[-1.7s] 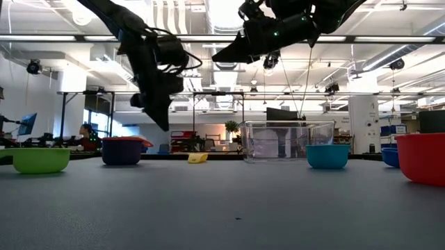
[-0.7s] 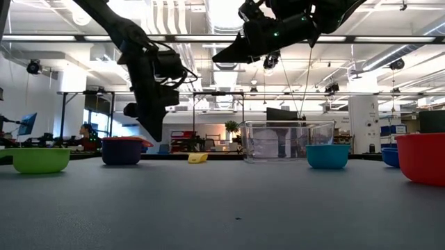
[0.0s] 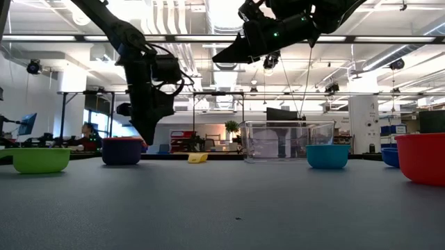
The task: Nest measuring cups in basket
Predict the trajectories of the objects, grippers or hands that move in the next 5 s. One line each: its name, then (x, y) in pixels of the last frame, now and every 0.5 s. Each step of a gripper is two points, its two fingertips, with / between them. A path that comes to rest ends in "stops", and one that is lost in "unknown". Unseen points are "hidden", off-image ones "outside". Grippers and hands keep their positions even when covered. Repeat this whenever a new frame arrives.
robot's left gripper: (150, 145)/(150, 145) (148, 145)/(148, 145) (145, 144)/(145, 144) (159, 122)/(159, 122) (165, 76)/(165, 76) (161, 55)/(161, 55) (167, 41)/(167, 41) (158, 9)/(158, 9) outside stops
robot's right gripper: (213, 59)/(213, 59) (213, 59)/(213, 59) (213, 59)/(213, 59) (213, 60)/(213, 60) (213, 60)/(213, 60) (229, 72)/(229, 72) (265, 69)/(265, 69) (289, 46)/(289, 46) (402, 70)/(402, 70) outside (439, 108)/(435, 115)

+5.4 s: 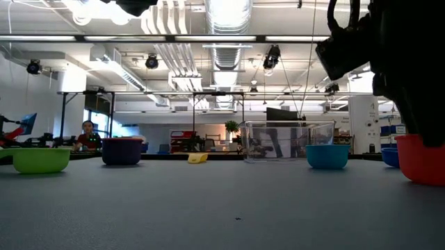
red measuring cup: (430, 159) (378, 127) (326, 95) (266, 80) (206, 98) (181, 104) (164, 108) (147, 109) (131, 107) (131, 107) (129, 111)
robot's right gripper: (442, 141)/(431, 144) (435, 146)/(435, 146) (369, 89)/(369, 89) (266, 67)/(266, 67) (207, 94)/(207, 94) (192, 106)/(192, 106) (180, 109)/(180, 109) (157, 104)/(157, 104) (147, 109)/(147, 109) (150, 114)/(150, 114) (138, 121)/(138, 121)

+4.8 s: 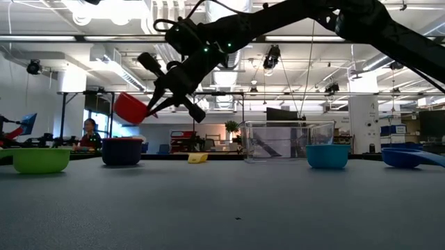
red measuring cup: (131, 108) (126, 115) (127, 120) (126, 139) (125, 146) stops
robot's left gripper: outside outside outside outside outside outside (148, 16)/(148, 16) (160, 77)/(160, 77) (161, 122)/(161, 122) (159, 135)/(159, 135) (151, 142)/(151, 142)
robot's right gripper: (146, 112)/(146, 112) (138, 120)/(138, 120) (141, 124)/(141, 124) (140, 125)/(138, 122) (144, 116)/(142, 113) (176, 76)/(176, 76) (205, 60)/(205, 60) (216, 55)/(216, 55) (230, 36)/(230, 36) (243, 35)/(243, 35) (245, 41)/(245, 41)

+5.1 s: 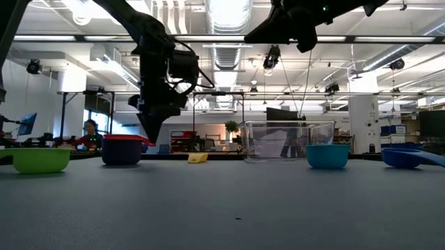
robot's left gripper: (153, 143)/(153, 143) (150, 142)/(150, 142) (145, 142)/(145, 142) (154, 119)/(154, 119) (130, 103)/(130, 103) (114, 107)/(114, 107) (106, 124)/(106, 124) (102, 131)/(102, 131) (99, 139)/(99, 139) stops
robot's right gripper: (245, 41)/(245, 41) (245, 41)/(245, 41) (245, 42)/(245, 42) (245, 48)/(245, 48) (241, 54)/(241, 54) (199, 69)/(199, 69) (173, 88)/(173, 88) (166, 108)/(166, 108) (160, 117)/(160, 117) (154, 123)/(154, 123) (154, 123)/(154, 123)

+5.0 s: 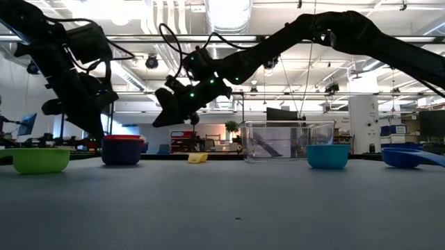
robot's left gripper: (102, 138)/(102, 138) (105, 131)/(105, 131) (107, 123)/(107, 123) (106, 123)/(106, 123) (105, 123)/(105, 123) (105, 128)/(105, 128) (106, 134)/(106, 134) (119, 124)/(119, 124) (113, 121)/(113, 121) (101, 136)/(101, 136) (101, 137)/(101, 137)
robot's right gripper: (154, 123)/(154, 123) (157, 118)/(157, 118) (157, 119)/(157, 119) (158, 121)/(158, 121) (158, 126)/(158, 126) (157, 128)/(157, 128) (157, 128)/(157, 128) (155, 126)/(155, 126) (152, 123)/(152, 123) (148, 126)/(148, 126) (151, 133)/(151, 133)

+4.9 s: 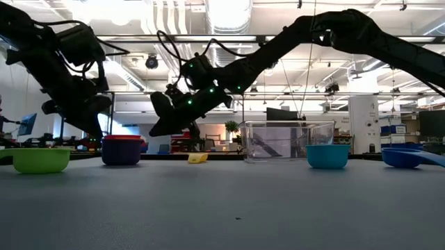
robot's left gripper: (101, 137)/(101, 137) (101, 137)/(101, 137) (102, 138)/(102, 138) (104, 136)/(104, 136) (103, 137)/(103, 137) (104, 137)/(104, 137) (108, 133)/(108, 133) (121, 114)/(121, 114) (137, 99)/(137, 99) (150, 121)/(150, 121) (143, 142)/(143, 142)
robot's right gripper: (151, 132)/(151, 132) (145, 139)/(145, 139) (140, 133)/(140, 133) (145, 131)/(145, 131) (144, 141)/(144, 141) (140, 136)/(140, 136) (140, 135)/(140, 135) (142, 121)/(142, 121) (145, 106)/(145, 106) (155, 105)/(155, 105) (156, 106)/(156, 106)

